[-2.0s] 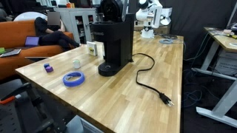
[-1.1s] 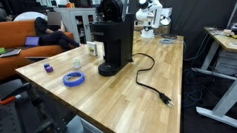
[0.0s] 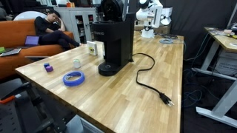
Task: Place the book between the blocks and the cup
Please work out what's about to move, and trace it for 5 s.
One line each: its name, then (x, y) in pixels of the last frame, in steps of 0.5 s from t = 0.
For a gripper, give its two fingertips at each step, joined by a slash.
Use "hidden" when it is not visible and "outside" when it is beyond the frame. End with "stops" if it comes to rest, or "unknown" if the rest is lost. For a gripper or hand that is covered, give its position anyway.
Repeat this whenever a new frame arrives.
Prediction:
gripper: outside outside outside outside outside outside outside outside (71, 2)/outside (77, 15)/(63, 14) (78, 15)/(64, 14)

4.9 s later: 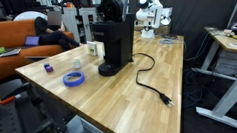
gripper: (78, 15)/(64, 14) (79, 15)/(65, 14) (85, 21)/(73, 21) (88, 26)/(77, 26) (88, 26)/(77, 26) (89, 35)/(78, 34) (90, 39)/(79, 39) (91, 39)/(80, 39) (93, 39)/(83, 40) (94, 42)/(84, 43) (95, 44)/(86, 44)

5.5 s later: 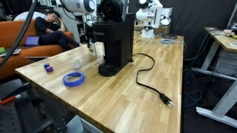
white book with yellow cover picture: (92, 49) (93, 47) (92, 41) (86, 36) (75, 34) (64, 32) (57, 34) (62, 38) (60, 40) (56, 43) (55, 47)
gripper: (93, 48)/(89, 48) (93, 46)/(91, 46) (94, 39)/(93, 39) (90, 34)/(89, 34) (81, 30)/(79, 30) (66, 29)/(64, 30) (57, 31)/(55, 32) (63, 36)/(61, 36) (62, 38)/(60, 38) (57, 40)/(54, 40) (56, 45)/(54, 45)

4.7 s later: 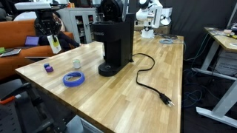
white book with yellow cover picture: (54, 44) (56, 50) (58, 52) (60, 55) (61, 58) (62, 60) stops
gripper: (56, 41)/(53, 42) (58, 47)/(56, 48) (60, 50)/(57, 50) (63, 54)/(61, 54) (63, 56)/(61, 56) (63, 58)/(61, 58) (63, 58)/(61, 58) (66, 57)/(57, 57) (69, 54)/(54, 55) (64, 37)/(49, 39) (52, 25)/(36, 28)

